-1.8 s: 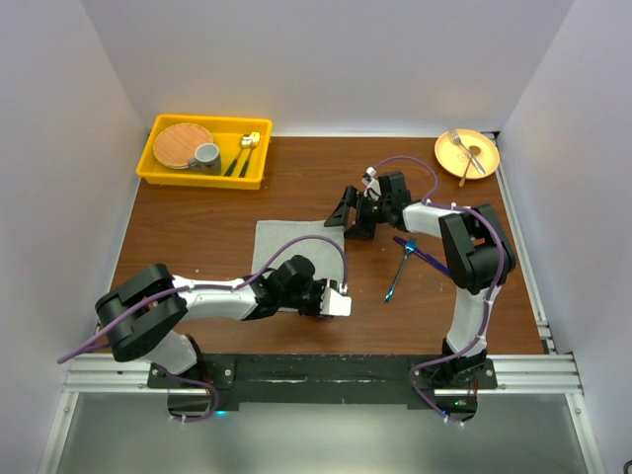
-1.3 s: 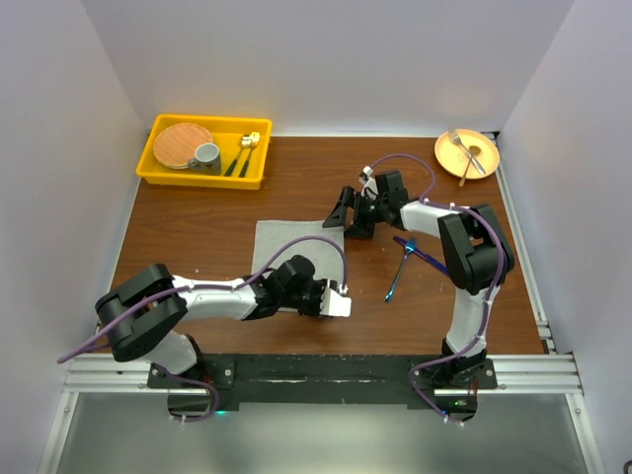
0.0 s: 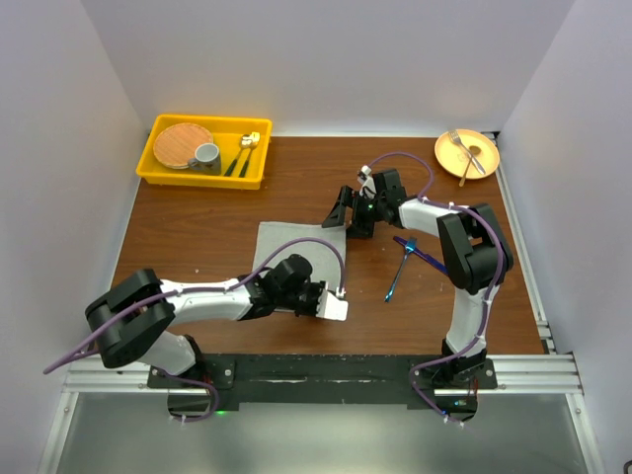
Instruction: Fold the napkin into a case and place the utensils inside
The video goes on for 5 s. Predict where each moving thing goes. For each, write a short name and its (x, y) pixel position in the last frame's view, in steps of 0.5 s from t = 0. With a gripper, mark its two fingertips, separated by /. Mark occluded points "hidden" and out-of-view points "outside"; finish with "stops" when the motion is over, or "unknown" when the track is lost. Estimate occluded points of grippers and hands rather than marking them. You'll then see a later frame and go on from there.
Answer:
gray cloth napkin: (299, 268) (299, 267) (299, 267) (299, 266) (298, 267) (298, 269) (301, 267) (305, 261) (308, 256) stops
robot's left gripper: (330, 303)/(330, 303) (328, 307)/(328, 307) (321, 294)/(320, 302) (267, 279)/(267, 289) (259, 293)/(259, 306) (258, 307)/(258, 309) (261, 307)/(261, 307) (270, 295)/(270, 297) (290, 242)/(302, 274) (297, 284)/(308, 286) (291, 294)/(303, 285)
robot's right gripper: (324, 226)/(344, 235) (323, 226)/(343, 235) (324, 227)/(344, 233) (322, 217)/(341, 219) (326, 228)/(342, 227) (331, 233)/(346, 232) (324, 266)/(335, 267) (333, 248)/(344, 249) (326, 218)/(340, 217) (310, 264)/(325, 277) (304, 282)/(319, 298)

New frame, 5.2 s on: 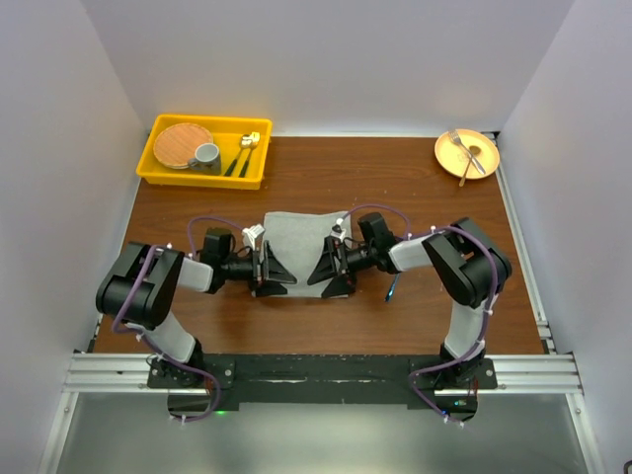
robot's left gripper: (285, 290)/(295, 281) (283, 279)/(294, 278) (288, 278)/(301, 275) (290, 278)/(301, 275) (291, 279)/(302, 277) (285, 256)/(300, 260) (264, 208)/(273, 213) (260, 212)/(271, 217) (258, 212)/(269, 216) (255, 211)/(266, 216) (248, 214)/(259, 218)
robot's right gripper: (309, 282)/(322, 296) (318, 252)/(329, 264) (319, 230)/(330, 244) (321, 221)/(330, 236) (320, 218)/(328, 231) (318, 210)/(325, 215) (353, 210)/(360, 212) (346, 214)/(357, 218) (342, 216)/(347, 218) (343, 218)/(343, 218) (332, 215)/(332, 215)

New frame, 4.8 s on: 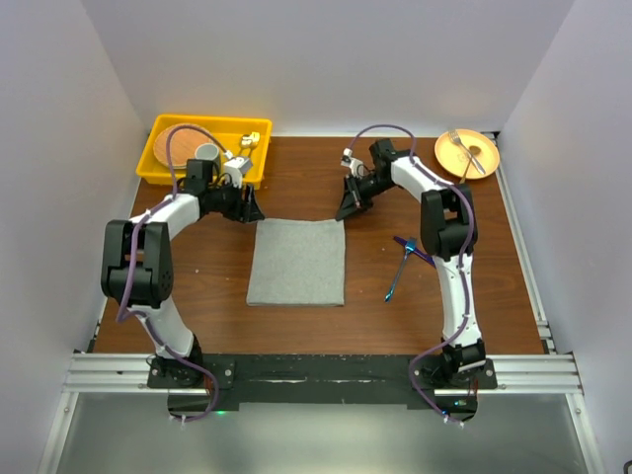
robot's left gripper: (252, 212)/(263, 216) (246, 214)/(257, 221) (238, 216)/(249, 222) (233, 223)/(245, 228) (232, 223)/(244, 228) (234, 216)/(247, 221) (243, 213)/(247, 228) (266, 226)/(264, 239) (266, 230)/(264, 240) (266, 237)/(266, 237) (266, 250)/(266, 250)
robot's right gripper: (337, 219)/(337, 219) (329, 218)/(330, 218) (326, 237)/(327, 237) (329, 273)/(329, 272) (328, 275)/(328, 275) (329, 260)/(329, 260) (330, 259)/(330, 258) (334, 257)/(334, 256) stops

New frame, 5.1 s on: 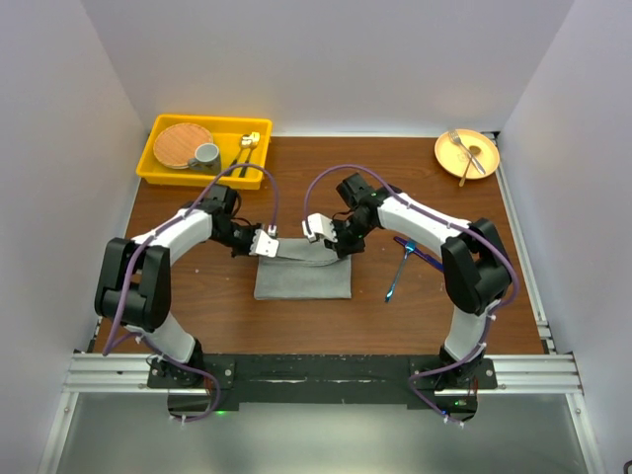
robot's left gripper: (267, 253)/(267, 253) (268, 262)/(268, 262) (268, 261)/(268, 261) (268, 262)/(268, 262) (268, 262)/(268, 262) (267, 259)/(267, 260) (274, 235)/(281, 237) (297, 239)/(304, 234) (278, 249)/(284, 242) (276, 238)/(281, 234) (288, 242)/(296, 234)
robot's right gripper: (339, 256)/(339, 256) (341, 262)/(341, 262) (344, 268)/(342, 259) (338, 241)/(339, 233) (337, 252)/(340, 247) (341, 259)/(343, 257) (340, 257)/(342, 254) (337, 251)/(339, 248) stops

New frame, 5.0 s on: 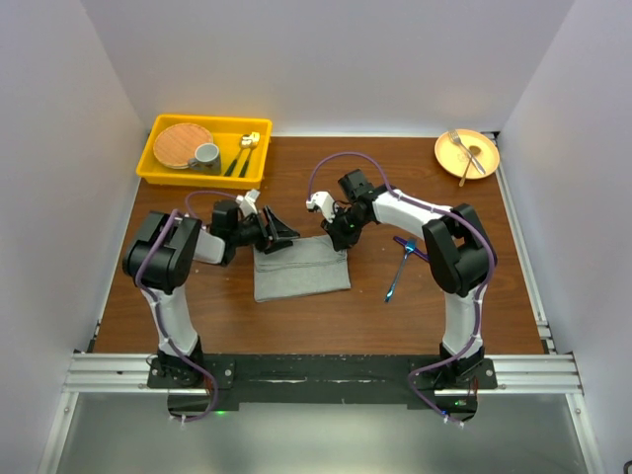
robot's left gripper: (290, 242)/(298, 235) (262, 239)/(264, 237) (311, 230)/(311, 230) (325, 234)/(325, 234) (324, 239)/(324, 239) (324, 238)/(324, 238) (324, 239)/(324, 239) (324, 239)/(324, 239) (324, 239)/(324, 239) (324, 239)/(324, 239) (319, 238)/(322, 238)
robot's right gripper: (336, 249)/(337, 247) (336, 248)/(336, 246) (336, 248)/(336, 247) (336, 249)/(336, 246) (332, 236)/(337, 228) (327, 254)/(330, 254) (336, 254)/(340, 255) (332, 235)/(335, 237) (336, 244)/(338, 244) (334, 241)/(336, 241) (338, 257)/(340, 257)

